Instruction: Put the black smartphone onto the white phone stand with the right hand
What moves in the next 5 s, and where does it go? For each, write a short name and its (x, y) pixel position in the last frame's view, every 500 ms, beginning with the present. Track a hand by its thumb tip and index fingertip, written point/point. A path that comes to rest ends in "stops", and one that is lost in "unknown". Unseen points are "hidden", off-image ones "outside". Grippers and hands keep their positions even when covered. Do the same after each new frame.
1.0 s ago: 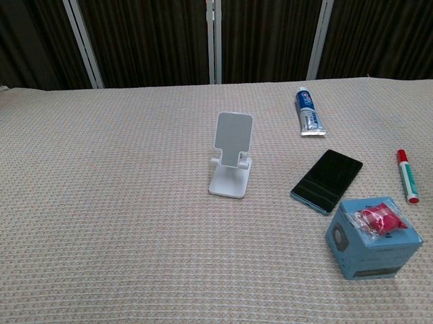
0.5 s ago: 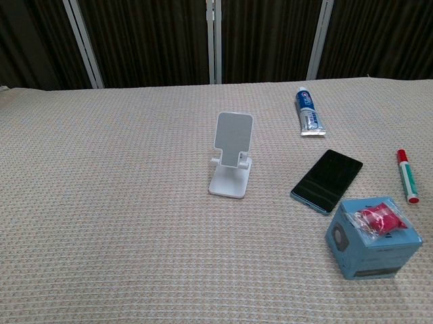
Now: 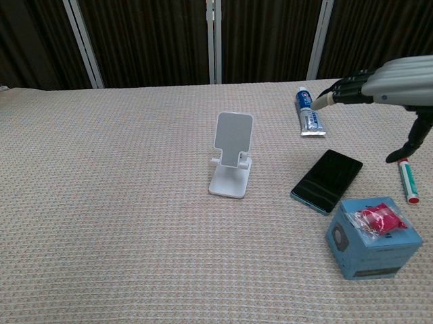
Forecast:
black smartphone: (327, 182) (327, 182) (327, 182) (326, 177) (322, 142) (286, 63) (238, 61) (226, 89) (230, 108) (231, 112) (238, 113)
right robot hand: (388, 161)/(313, 106) (373, 191)/(298, 156) (362, 197)/(302, 169) (344, 188)/(299, 165) (341, 160)/(291, 141) (310, 79)/(252, 62) (260, 81)/(204, 81) (249, 113)/(196, 119) (252, 132)/(201, 137) (252, 135)/(202, 140) (258, 136)/(208, 140)

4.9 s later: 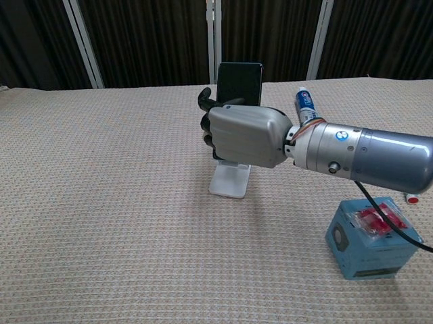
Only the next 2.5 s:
right robot hand: (258, 135)/(207, 139) (260, 139)/(210, 142) (260, 135)/(204, 136) (256, 134)/(199, 133) (258, 127)/(196, 124) (317, 79)/(242, 48)

